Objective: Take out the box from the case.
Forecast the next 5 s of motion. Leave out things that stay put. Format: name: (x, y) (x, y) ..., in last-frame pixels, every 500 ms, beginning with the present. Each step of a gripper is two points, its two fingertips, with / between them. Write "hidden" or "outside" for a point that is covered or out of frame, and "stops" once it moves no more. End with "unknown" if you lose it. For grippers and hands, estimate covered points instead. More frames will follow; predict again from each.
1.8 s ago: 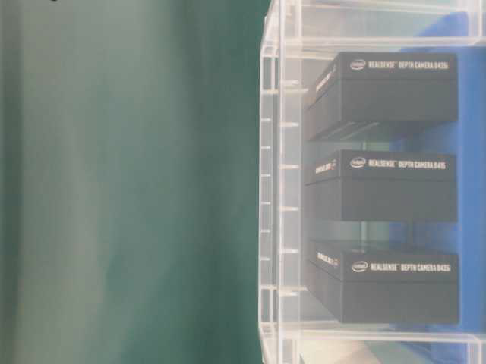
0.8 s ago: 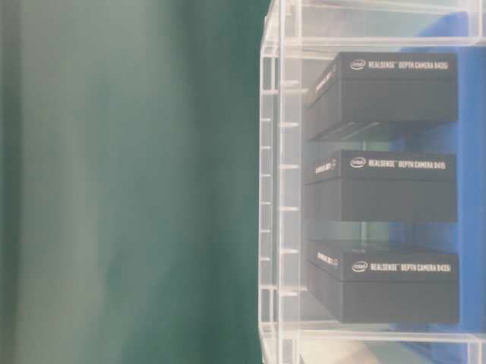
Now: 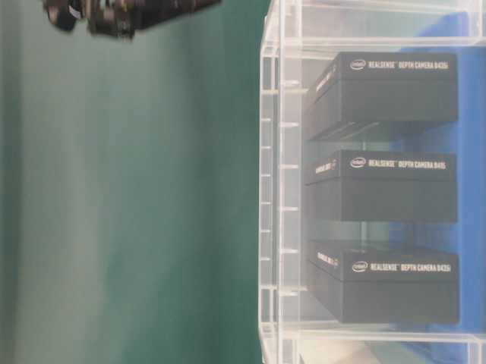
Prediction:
right gripper: (226, 0)/(221, 0) (236, 68)/(230, 121) (247, 124)/(240, 196) (258, 165)/(248, 238) (262, 163)/(253, 236) (265, 162)/(258, 235) (268, 162)/(261, 235) (276, 162)/(271, 236) (293, 151)/(289, 225) (315, 152)/(312, 225) (353, 152)/(351, 226)

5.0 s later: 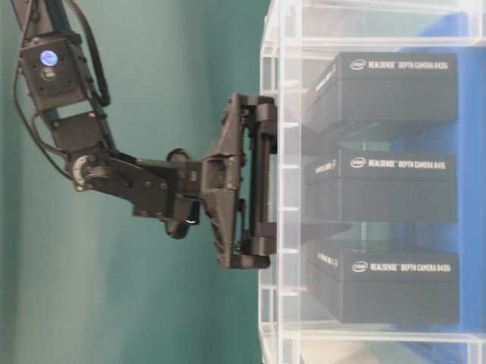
black RealSense D415 box: (383, 187) (383, 183) (383, 179) (367, 180) (281, 176) (208, 170) (177, 163) (171, 160) (172, 161) (173, 162) (170, 165)
right gripper: (353, 152)/(352, 226) (362, 147)/(361, 221) (370, 141)/(370, 216) (354, 148)/(352, 217) (271, 146)/(269, 213) (205, 140)/(202, 208) (175, 133)/(174, 202) (168, 130)/(168, 199) (168, 131)/(168, 200) (169, 133)/(169, 201) (167, 135)/(165, 207)

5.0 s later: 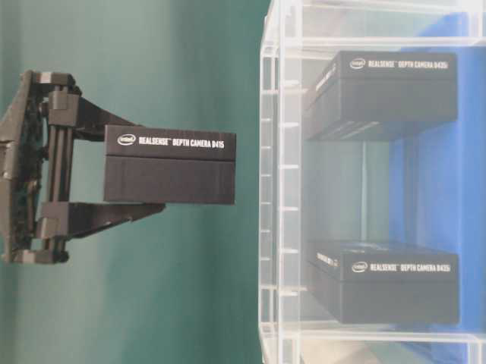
black RealSense D415 box: (170, 165) (151, 171) (165, 170) (179, 169) (312, 155) (450, 151) (484, 159) (484, 167) (484, 169) stops
right gripper: (167, 135)/(166, 206) (151, 136)/(151, 223) (160, 129)/(162, 235) (169, 121)/(174, 246) (298, 113)/(307, 236) (444, 102)/(449, 226) (484, 105)/(484, 233) (484, 105)/(484, 245) (431, 107)/(426, 247) (361, 110)/(350, 248) (292, 114)/(274, 248)

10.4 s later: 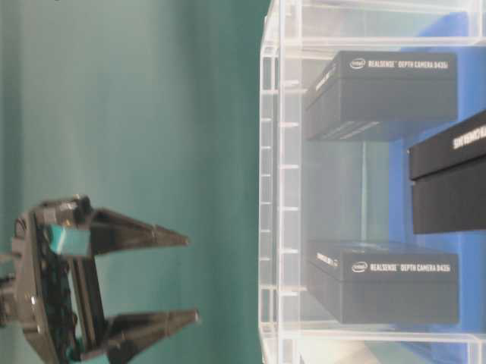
left gripper: (188, 241)/(198, 315) (192, 233)/(199, 309) (191, 234)/(198, 310) (192, 235)/(199, 311) (193, 235)/(199, 311) (202, 239)/(208, 315) (233, 241)/(239, 318) (278, 240)/(283, 317) (322, 241)/(325, 318) (343, 242)/(343, 319) (345, 249)/(344, 320)

